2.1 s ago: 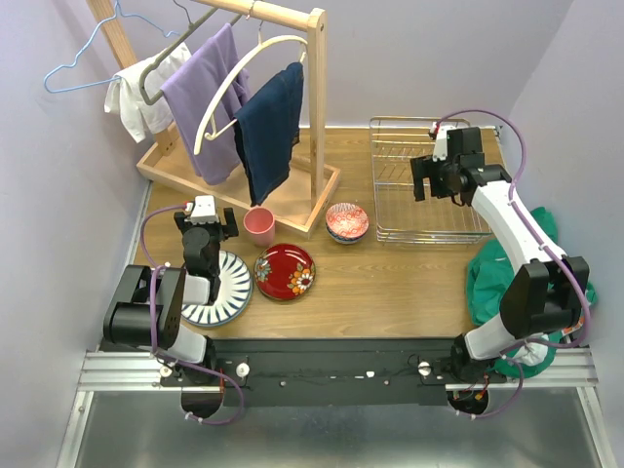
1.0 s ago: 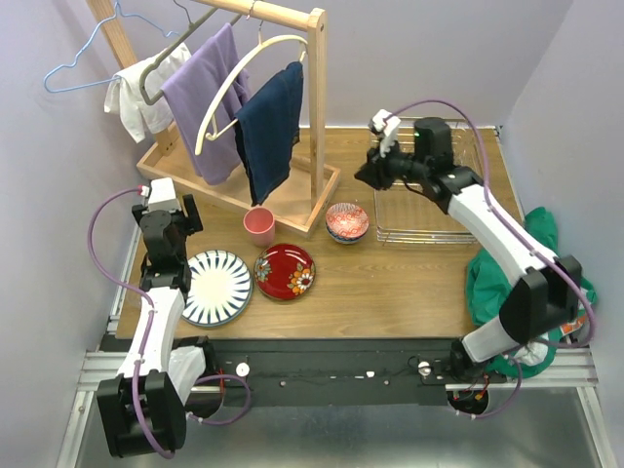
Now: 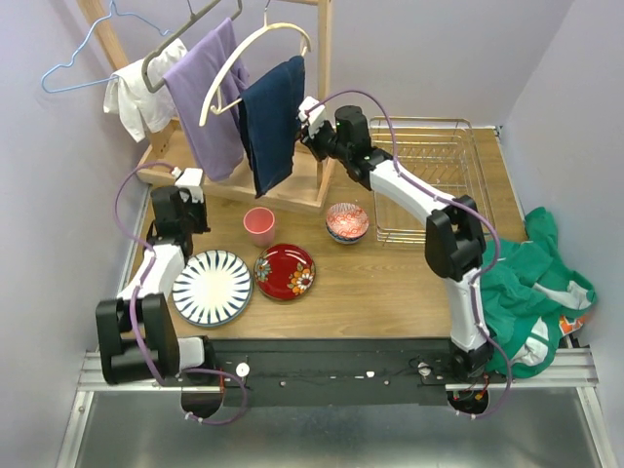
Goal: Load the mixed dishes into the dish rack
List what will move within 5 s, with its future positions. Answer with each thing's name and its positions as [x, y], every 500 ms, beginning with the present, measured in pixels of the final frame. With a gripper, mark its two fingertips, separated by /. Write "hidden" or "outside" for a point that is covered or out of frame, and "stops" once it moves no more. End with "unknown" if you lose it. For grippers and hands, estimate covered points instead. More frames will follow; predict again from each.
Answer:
bowl with red patterned inside and blue zigzag outside: [347, 221] [347, 221] [347, 221] [347, 221] [347, 221] [347, 221] [347, 221] [347, 221] [347, 221] [339, 222] [331, 223]
blue floral bowl: [346, 226] [346, 226] [346, 226] [346, 226] [346, 226] [346, 226] [346, 226] [346, 226] [346, 226] [338, 227] [331, 229]
robot's left gripper: [204, 212]/[204, 212] [216, 181]/[216, 181] [218, 205]/[223, 208] [209, 209]/[218, 215] [222, 198]/[227, 202] [307, 208]/[319, 222] [319, 197]/[337, 202] [318, 209]/[335, 212] [324, 215]/[335, 217] [324, 218]/[331, 219] [324, 219]/[324, 219]
robot's right gripper: [302, 139]/[302, 139] [313, 124]/[313, 124] [348, 186]/[360, 163] [399, 245]/[405, 221] [399, 245]/[406, 221] [396, 233]/[410, 212] [399, 222]/[415, 201] [404, 225]/[421, 203] [403, 223]/[421, 202] [404, 238]/[417, 214] [403, 240]/[414, 216]

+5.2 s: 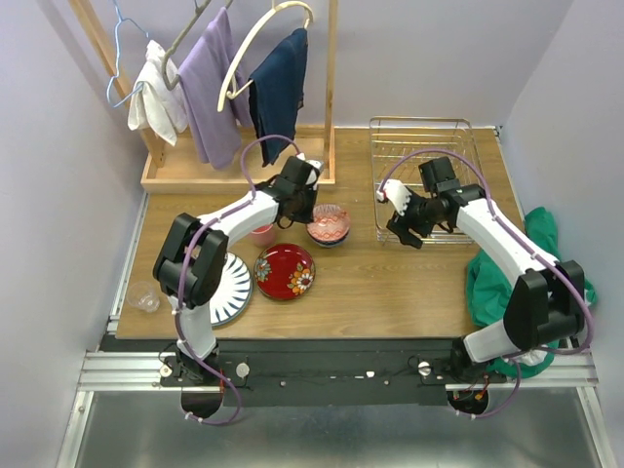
pink cup: [259, 226] [254, 228] [225, 233] [213, 235] [210, 235] [210, 235] [210, 235] [206, 219] [261, 199] [302, 191] [338, 186]
bowl with red patterned inside and blue zigzag outside: [328, 223] [311, 223] stops
blue floral bowl: [328, 229] [311, 228] [308, 228] [308, 228] [308, 228] [308, 228] [308, 228] [308, 228] [308, 228] hidden hidden
wire dish rack: [429, 181] [424, 195] [413, 201] [407, 203] stops
robot's left gripper: [309, 219]/[309, 219] [287, 218]/[296, 220] [281, 209]/[295, 213] [268, 201]/[285, 209] [212, 226]/[236, 237] [179, 236]/[201, 237] [188, 240]/[202, 240] [204, 230]/[204, 230] [255, 208]/[255, 208] [292, 203]/[292, 203] [333, 209]/[333, 209]
robot's right gripper: [402, 242]/[411, 220] [386, 246]/[386, 246] [382, 261]/[382, 261] [381, 272]/[378, 259] [377, 261]/[377, 239] [361, 235]/[367, 215] [360, 232]/[369, 212] [369, 235]/[381, 216] [371, 180]/[386, 188] [365, 172]/[368, 197] [363, 173]/[367, 202]

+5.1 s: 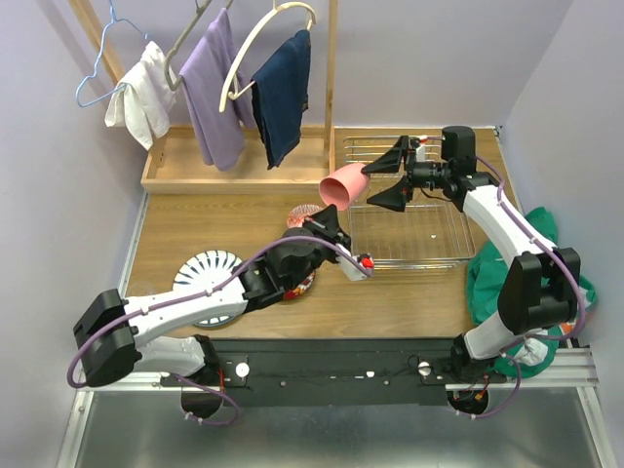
pink cup: [344, 185] [355, 190] [362, 193] [373, 178] [400, 152] [418, 144] [411, 157] [403, 161] stops
robot's left gripper: [335, 208]/[335, 208] [346, 213]/[346, 213] [350, 214]/[350, 214] [348, 205]/[346, 223] [305, 202]/[311, 227] [288, 205]/[297, 230] [280, 212]/[290, 237] [274, 213]/[286, 241] [251, 201]/[270, 229] [180, 246]/[198, 266] [146, 278]/[165, 290]
robot's right gripper: [362, 171]/[367, 200] [361, 168]/[365, 196] [365, 170]/[368, 192] [375, 150]/[377, 167] [399, 112]/[413, 117] [413, 129]/[431, 128] [408, 147]/[426, 145] [394, 152]/[414, 148] [402, 133]/[431, 126] [401, 170]/[428, 164] [385, 178]/[401, 179]

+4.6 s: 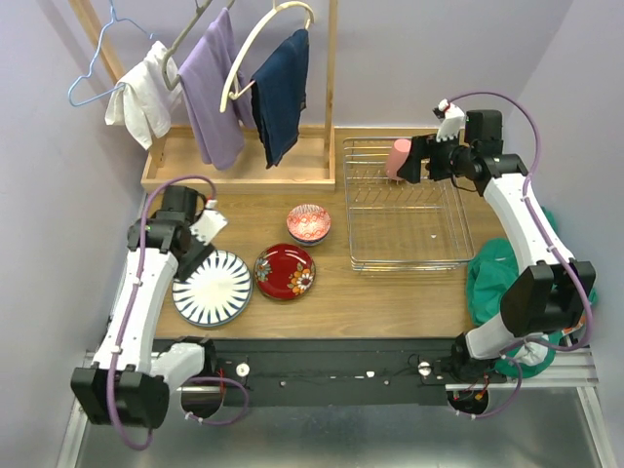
clear drinking glass: hidden hidden hidden hidden hidden hidden [317, 197] [335, 197] [355, 202] [370, 198] [373, 190]
robot's left gripper: [161, 256]/[180, 273] [149, 283]/[167, 293] [149, 292]/[164, 298] [158, 296]/[158, 297] [174, 250]/[174, 250] [253, 208]/[253, 208] [308, 205]/[308, 205] [327, 214]/[327, 214] [345, 215]/[345, 215] [359, 211]/[359, 211] [365, 203]/[357, 213]
robot's right gripper: [398, 173]/[424, 167] [385, 179]/[400, 182] [386, 183]/[402, 186] [387, 190]/[403, 194] [383, 187]/[400, 192] [377, 187]/[379, 207] [386, 183]/[393, 206] [382, 175]/[387, 200] [370, 169]/[375, 196] [366, 175]/[370, 197] [368, 170]/[371, 185]

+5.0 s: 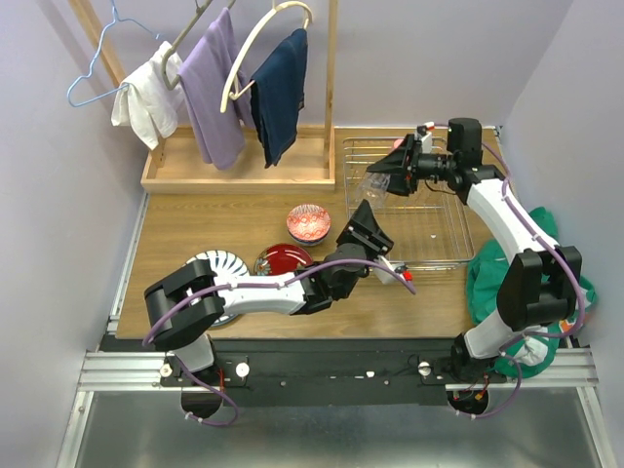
clear drinking glass: [372, 190] [376, 154] [368, 145] [359, 150] [362, 157] [365, 163] stops
robot's left gripper: [365, 203]/[357, 213] [330, 205]/[328, 227] [290, 212]/[294, 237] [265, 215]/[272, 239] [262, 217]/[270, 242] [260, 219]/[268, 244] [250, 215]/[259, 240] [252, 204]/[263, 232] [271, 226]/[277, 250] [275, 264]/[275, 284] [295, 231]/[298, 251]
robot's right gripper: [368, 170]/[371, 184] [369, 132]/[378, 138] [358, 134]/[371, 133] [348, 132]/[361, 127] [352, 143]/[366, 138] [353, 155]/[367, 150] [351, 159]/[370, 153] [357, 139]/[386, 131] [371, 171]/[399, 162] [381, 221]/[405, 207] [391, 219]/[416, 207]

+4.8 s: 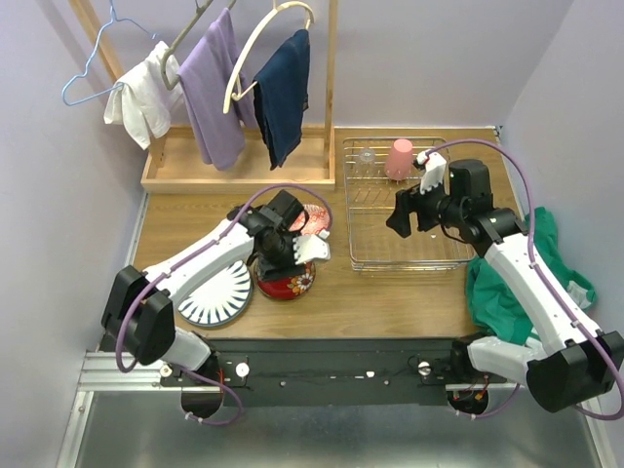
bowl with red patterned inside and blue zigzag outside: [308, 223] [308, 223] [308, 223] [308, 223] [307, 222] [302, 220] [296, 217] [300, 204] [350, 188] [404, 214] [432, 216]
robot's left gripper: [276, 259]/[278, 279] [310, 221]/[312, 238] [316, 227]/[318, 240] [319, 230]/[322, 244] [300, 229]/[303, 242] [297, 236]/[298, 242] [298, 237]/[298, 237] [304, 223]/[304, 223] [347, 186]/[347, 186] [405, 228]/[405, 228] [430, 199]/[430, 199]
robot's right gripper: [388, 221]/[412, 208] [402, 214]/[429, 205] [409, 210]/[437, 203] [409, 211]/[436, 205] [408, 213]/[435, 207] [408, 212]/[434, 207] [408, 214]/[434, 209] [407, 215]/[434, 211] [436, 204]/[468, 206] [474, 197]/[512, 204] [498, 193]/[538, 199]

